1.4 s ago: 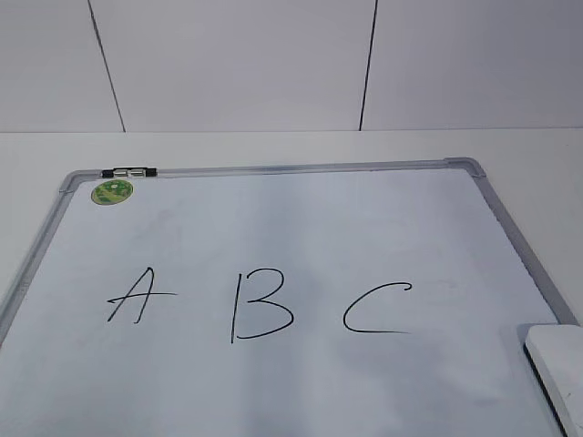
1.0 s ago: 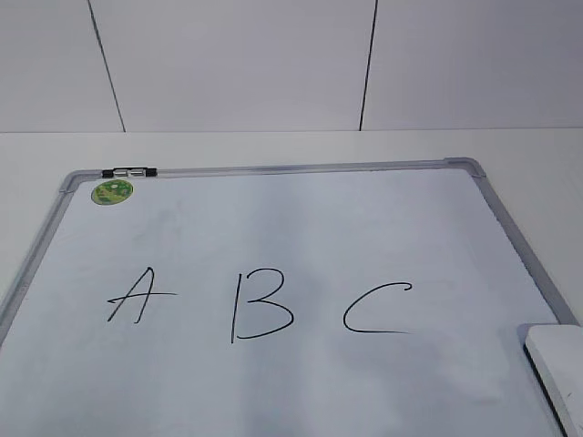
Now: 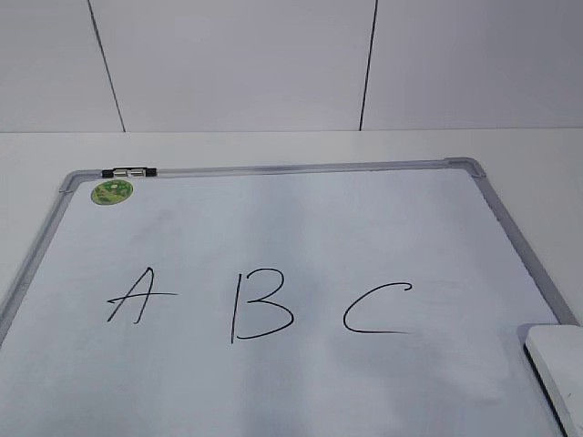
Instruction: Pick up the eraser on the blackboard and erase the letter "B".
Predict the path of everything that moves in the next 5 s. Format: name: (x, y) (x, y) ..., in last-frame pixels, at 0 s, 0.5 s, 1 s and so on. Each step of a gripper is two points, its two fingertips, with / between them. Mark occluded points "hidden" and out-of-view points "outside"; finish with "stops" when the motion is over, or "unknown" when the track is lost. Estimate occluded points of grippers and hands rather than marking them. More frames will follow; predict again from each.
robot's left gripper: outside outside outside outside outside outside/(12, 231) (36, 261)/(58, 261) (53, 262)/(74, 262) (59, 276)/(78, 276) (59, 274)/(79, 275) (68, 274)/(73, 274)

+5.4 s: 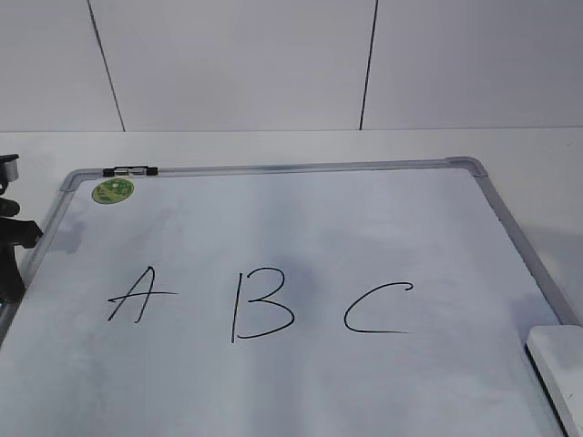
white eraser: (572, 381) (572, 381) (572, 381) (572, 381) (572, 381) (572, 381) (572, 381) (572, 381) (573, 381) (577, 370) (569, 356)
robot's right gripper: outside outside outside outside (571, 393)/outside (560, 393)/outside (554, 410)/outside (559, 419)/outside (562, 419)/outside (563, 403)/outside (561, 394)/outside

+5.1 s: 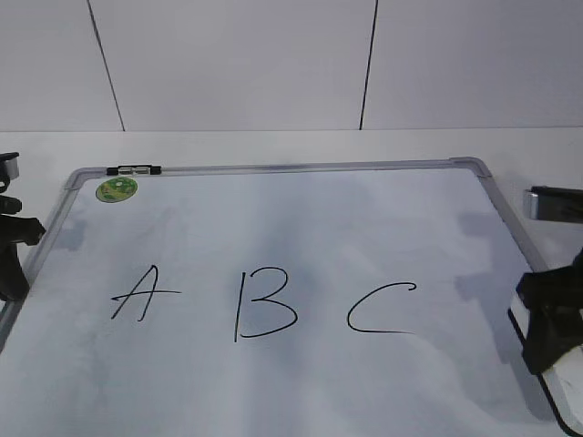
white eraser: (567, 353) (497, 290) (418, 258) (376, 256) (324, 293) (271, 335) (251, 349) (260, 323) (284, 296) (270, 308) (271, 305)
robot's right gripper: (545, 378)/outside (465, 302)/(519, 301) (383, 262)/(434, 259) (348, 267)/(396, 248) (259, 289)/(305, 266) (221, 360)/(267, 328) (220, 360)/(263, 326) (227, 335)/(270, 306) (264, 295)/(305, 275) (237, 319)/(278, 293) (241, 312)/(283, 290)

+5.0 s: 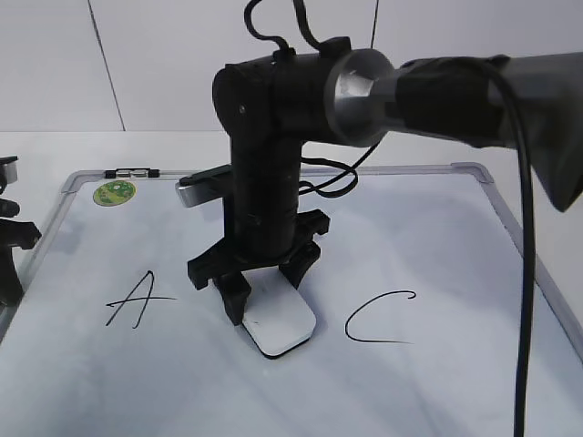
white eraser: (268, 308) (303, 275) (278, 221) (242, 288) (241, 325) (243, 339) (264, 320) (264, 319) (255, 327) (245, 335) (222, 347)
robot's right gripper: (240, 314)/(282, 291) (277, 277)/(318, 262) (251, 224)/(292, 212) (209, 285)/(254, 260) (197, 331)/(242, 298) (213, 351)/(254, 317) (231, 333)/(272, 303) (257, 309)/(298, 285) (223, 338)/(265, 306) (209, 351)/(253, 319) (177, 364)/(224, 331)

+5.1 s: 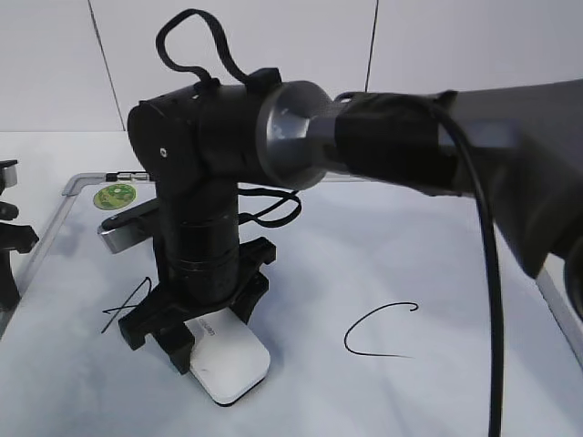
white eraser: (218, 350) (226, 342) (272, 295) (302, 267) (321, 227) (398, 217) (519, 233) (546, 258) (534, 273) (530, 279) (529, 283)
robot's right gripper: (179, 364)/(225, 329) (197, 351)/(238, 314) (248, 301)/(287, 275) (275, 272)/(313, 251) (279, 219)/(318, 199) (365, 214)/(413, 194) (497, 239)/(555, 226) (524, 260)/(579, 247) (495, 283)/(548, 278) (506, 278)/(557, 274) (501, 294)/(551, 289)

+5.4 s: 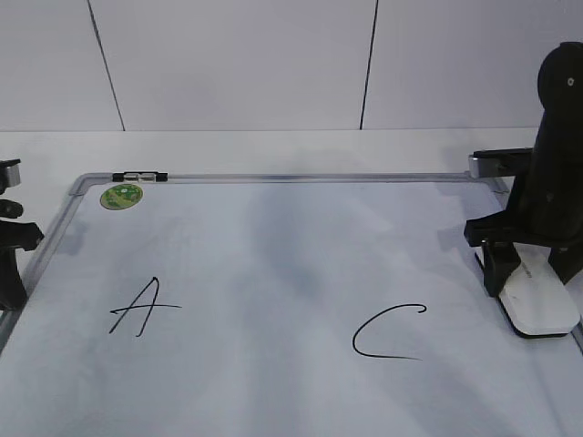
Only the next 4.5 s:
robot's left gripper: (73, 281)/(75, 281) (74, 281)/(75, 281) (74, 281)/(75, 281) (74, 282)/(75, 281) (74, 282)/(75, 282) (74, 282)/(75, 282) (75, 282)/(76, 282) (76, 281)/(77, 281) (70, 283)/(86, 282) (54, 262)/(75, 261)
robot's right gripper: (501, 294)/(551, 290) (502, 295)/(553, 291) (506, 292)/(556, 286) (506, 292)/(558, 288) (507, 293)/(561, 288) (504, 290)/(569, 283) (495, 239)/(553, 235) (484, 220)/(539, 219) (494, 217)/(525, 217) (523, 174)/(530, 174)

